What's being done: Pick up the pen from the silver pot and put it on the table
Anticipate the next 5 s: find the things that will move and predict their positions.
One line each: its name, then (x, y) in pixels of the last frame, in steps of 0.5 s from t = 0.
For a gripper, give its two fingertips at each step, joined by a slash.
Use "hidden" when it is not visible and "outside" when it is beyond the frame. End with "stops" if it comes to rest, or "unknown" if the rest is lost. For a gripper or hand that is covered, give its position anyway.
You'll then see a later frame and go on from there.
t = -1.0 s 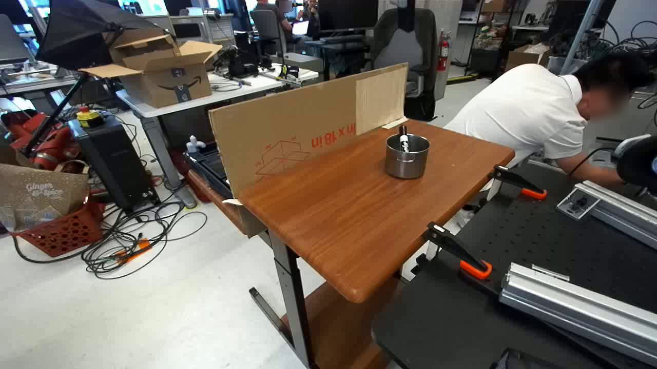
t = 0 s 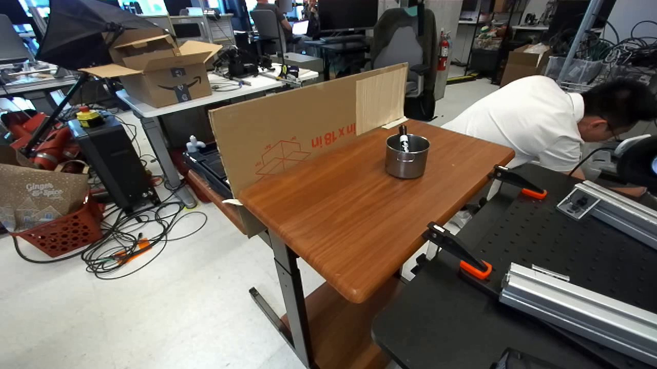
black and white marker pen: (406, 148) (406, 148) (406, 148) (406, 148) (406, 148) (406, 148) (406, 148) (405, 147) (405, 147) (404, 147) (392, 108)
gripper: (485, 9)/(422, 30) (475, 55)/(420, 68) (447, 75)/(400, 83) (420, 104)/(379, 106) (405, 121)/(365, 120) (411, 126)/(372, 125) (422, 128)/(383, 127) (418, 132)/(395, 131) (411, 133)/(403, 133) (408, 128)/(400, 128) (397, 89)/(388, 89)

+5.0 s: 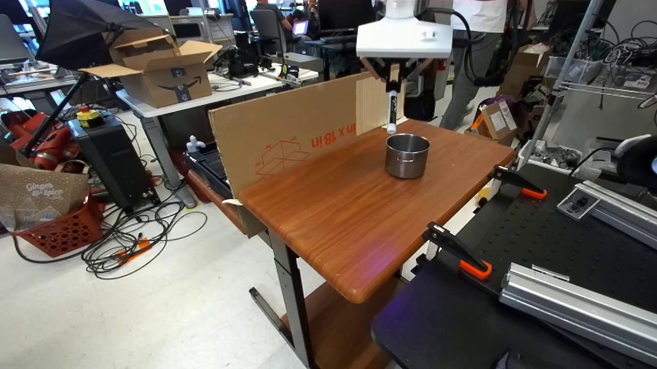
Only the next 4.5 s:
black and white marker pen: (392, 108) (377, 98) (354, 137) (335, 168) (324, 187) stops
gripper: (397, 89)/(388, 89) (381, 77)/(372, 76) (358, 118)/(350, 118) (336, 152)/(327, 152) (330, 177)/(322, 177) (337, 178)/(319, 179) (350, 178)/(312, 180) (350, 177)/(311, 179) (328, 156)/(287, 156) (326, 150)/(283, 149)

